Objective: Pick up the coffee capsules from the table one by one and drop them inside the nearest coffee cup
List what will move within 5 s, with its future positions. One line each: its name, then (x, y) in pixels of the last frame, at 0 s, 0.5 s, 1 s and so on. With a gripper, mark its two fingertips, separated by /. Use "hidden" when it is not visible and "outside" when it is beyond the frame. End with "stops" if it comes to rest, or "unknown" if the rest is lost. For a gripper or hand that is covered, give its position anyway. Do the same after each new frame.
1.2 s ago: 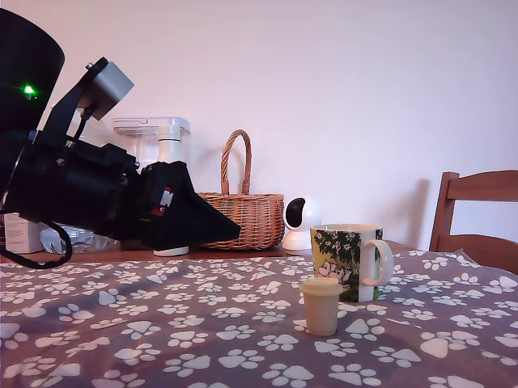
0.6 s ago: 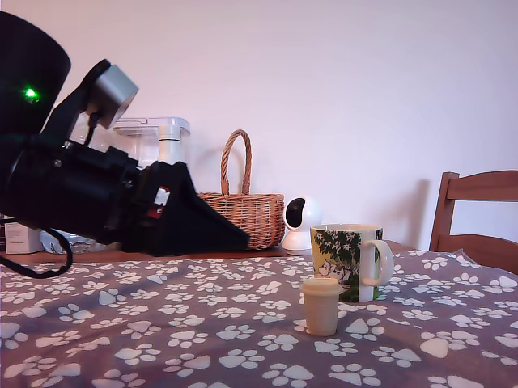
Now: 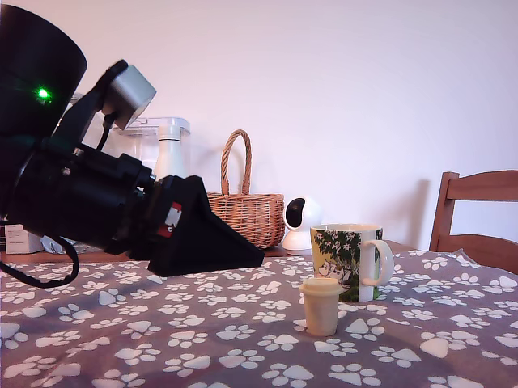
beige coffee capsule: (321, 306) (321, 306) (321, 306) (321, 306) (320, 308) (319, 309) (289, 254) (281, 196) (292, 144) (308, 146) (323, 166)
gripper: (230, 253)/(261, 256) (253, 272)/(287, 278) (306, 313)/(346, 325) (320, 302)/(360, 313) (326, 317)/(344, 323) (320, 323)/(337, 328) (290, 263)/(305, 265) (276, 214)/(291, 213) (293, 159)/(307, 156) (311, 160)/(325, 157) (325, 165)/(339, 162)

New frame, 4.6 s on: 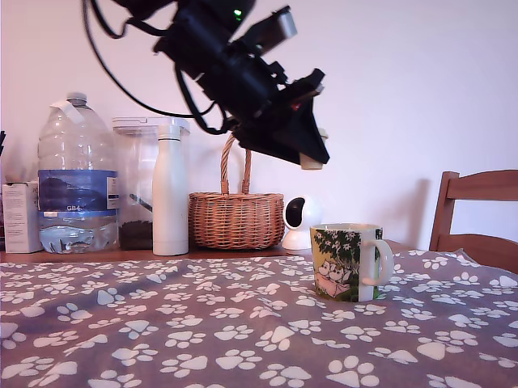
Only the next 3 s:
beige coffee capsule: (312, 149) (325, 170) (339, 212) hidden hidden hidden hidden
gripper: (314, 162)/(328, 159) (326, 182)/(340, 179) (337, 227)/(351, 225) (334, 223)/(356, 220) (343, 218)/(371, 214) (360, 198)/(364, 197) (353, 98)/(353, 98)

